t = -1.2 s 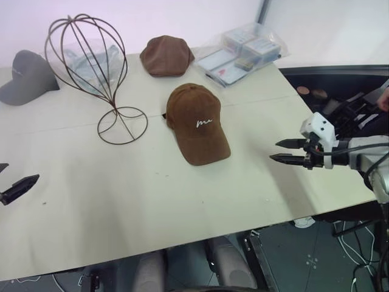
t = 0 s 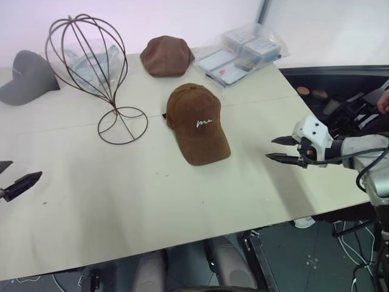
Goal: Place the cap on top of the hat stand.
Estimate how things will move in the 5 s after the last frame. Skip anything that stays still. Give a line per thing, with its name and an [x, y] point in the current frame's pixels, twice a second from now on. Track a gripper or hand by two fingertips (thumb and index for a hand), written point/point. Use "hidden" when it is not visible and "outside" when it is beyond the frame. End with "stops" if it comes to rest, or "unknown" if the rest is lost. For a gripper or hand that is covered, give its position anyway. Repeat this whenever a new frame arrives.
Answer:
brown baseball cap with white lettering: [197, 123] [197, 123] [195, 123] [190, 124] [181, 125] [174, 126] [172, 127] [169, 127] [166, 127] [183, 46] hidden
left gripper: [13, 162]/[43, 172] [24, 160]/[51, 172] [29, 160]/[55, 173] [28, 159]/[55, 172] [28, 160]/[57, 173] [28, 161]/[57, 172] [28, 160]/[57, 172] [28, 160]/[57, 171] [29, 160]/[58, 171] [14, 148]/[46, 160] outside
right gripper: [271, 141]/[266, 155] [251, 146]/[248, 163] [228, 154]/[227, 168] [220, 148]/[219, 159] [208, 146]/[208, 156] [202, 147]/[203, 156] [197, 147]/[198, 156] [190, 147]/[192, 153] [184, 147]/[185, 151] [194, 70]/[193, 75] outside
human hand: [378, 105]/[382, 113] [384, 105]/[387, 112] [380, 103]/[384, 110] [367, 101]/[370, 108] [352, 98]/[355, 104] [344, 96]/[347, 102] outside outside outside [369, 101]/[355, 109] outside

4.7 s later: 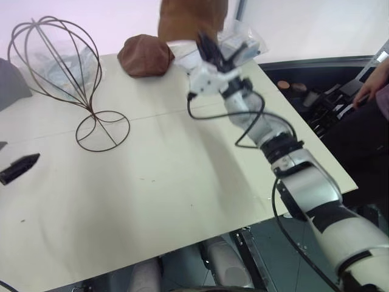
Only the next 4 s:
brown baseball cap with white lettering: [193, 6] hidden [38, 1] [49, 16] [54, 28] [53, 41] [57, 62] [66, 75] [74, 70]
left gripper: [7, 142]/[40, 154] outside outside outside outside [0, 114]/[13, 122] [0, 113]/[24, 123] [0, 114]/[28, 124] [5, 116]/[33, 126]
right gripper: [199, 32]/[198, 37] outside [41, 13]/[44, 21] [55, 37]/[57, 45] [61, 54]/[64, 62] [60, 64]/[65, 75] [62, 79]/[72, 104] [87, 111]/[88, 134] [160, 105]/[153, 123]
human hand: [369, 101]/[355, 109] outside outside outside outside [378, 69]/[380, 77] outside [354, 144]/[345, 154] [356, 145]/[347, 154]

